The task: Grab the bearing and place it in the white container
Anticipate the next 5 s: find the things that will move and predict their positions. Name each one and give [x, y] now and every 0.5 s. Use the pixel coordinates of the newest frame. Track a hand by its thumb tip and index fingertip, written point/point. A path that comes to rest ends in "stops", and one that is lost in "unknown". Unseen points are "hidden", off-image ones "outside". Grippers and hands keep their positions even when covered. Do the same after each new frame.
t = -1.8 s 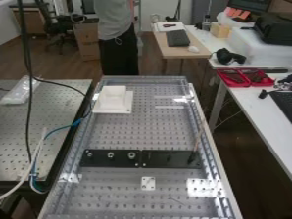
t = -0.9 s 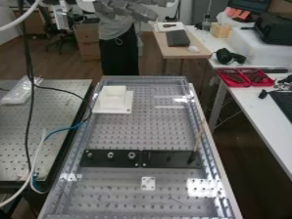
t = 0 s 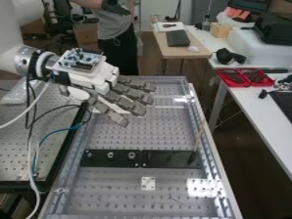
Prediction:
five-fingered robot hand: [124, 89]/[155, 88] [121, 119]/[147, 123] [124, 132]/[141, 133] [126, 143]/[137, 142] [129, 146]/[139, 144] [130, 149]/[140, 146] [130, 152]/[141, 148] [130, 154]/[141, 150] [130, 156]/[142, 152] [129, 156]/[141, 153] [129, 157]/[139, 154]
human hand (black glove) on the left: [124, 10]/[130, 12] [125, 22]/[132, 23] [128, 30]/[135, 32] [131, 37]/[137, 38] [131, 37]/[137, 39] [131, 37]/[137, 39] [131, 38]/[137, 40] [131, 38]/[137, 40] stops

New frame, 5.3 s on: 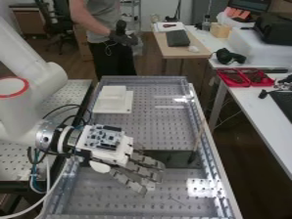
five-fingered robot hand: [129, 157]/[137, 154] [129, 157]/[136, 154] [129, 156]/[136, 153] [132, 144]/[141, 142] [133, 114]/[141, 111] [133, 83]/[141, 81] [131, 70]/[138, 68] [124, 81]/[131, 79] [119, 86]/[125, 84] [114, 87]/[121, 86] [113, 85]/[120, 83]
human hand (black glove) on the left: [133, 40]/[137, 41] [133, 40]/[137, 41] [133, 40]/[137, 41] [133, 30]/[138, 29] [132, 21]/[136, 21] [131, 13]/[135, 13] [129, 10]/[133, 10] [125, 16]/[129, 16] [122, 18]/[126, 18] [119, 19]/[123, 19] [118, 20]/[122, 20]

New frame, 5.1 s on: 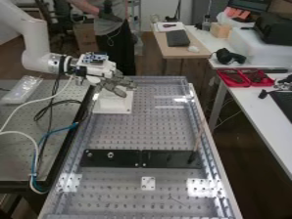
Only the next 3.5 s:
five-fingered robot hand: [113, 84]/[120, 82] [113, 87]/[121, 84] [113, 90]/[123, 87] [116, 74]/[133, 68] [126, 40]/[148, 36] [130, 37]/[159, 32] [132, 38]/[163, 33] [132, 38]/[163, 34]
human hand (black glove) on the left: [117, 20]/[121, 20] [117, 20]/[122, 21] [117, 21]/[123, 22] [119, 12]/[125, 14] outside outside outside outside

